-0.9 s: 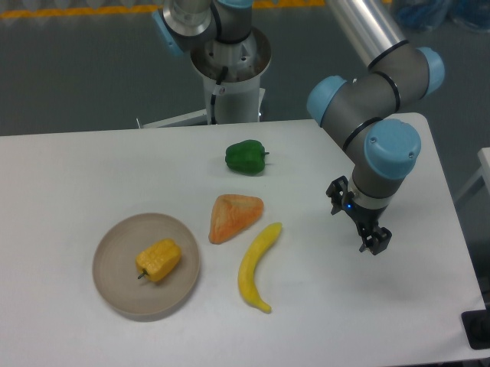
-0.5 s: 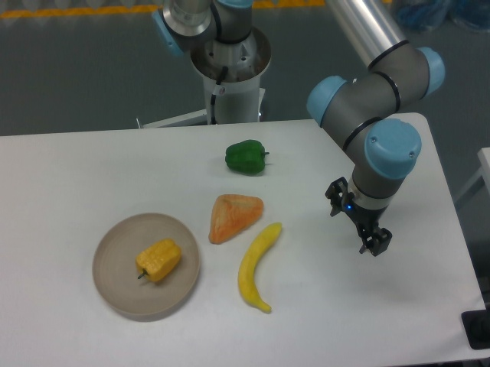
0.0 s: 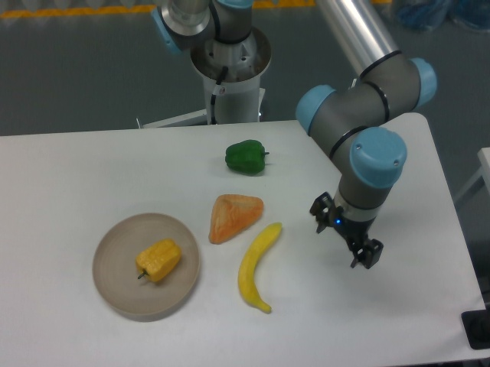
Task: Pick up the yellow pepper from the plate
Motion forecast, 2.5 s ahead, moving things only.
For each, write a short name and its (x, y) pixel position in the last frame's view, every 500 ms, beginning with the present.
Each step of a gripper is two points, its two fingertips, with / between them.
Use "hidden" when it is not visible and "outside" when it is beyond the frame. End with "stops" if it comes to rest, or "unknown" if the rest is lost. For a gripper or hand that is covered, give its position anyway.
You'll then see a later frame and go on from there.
yellow bell pepper: (159, 260) (159, 260) (159, 260) (159, 260) (155, 260) (180, 256)
gripper: (356, 262)/(325, 230) (298, 281)/(264, 253) (191, 273)/(161, 244) (170, 266)/(141, 239) (162, 264)/(148, 253) (173, 256)/(172, 255)

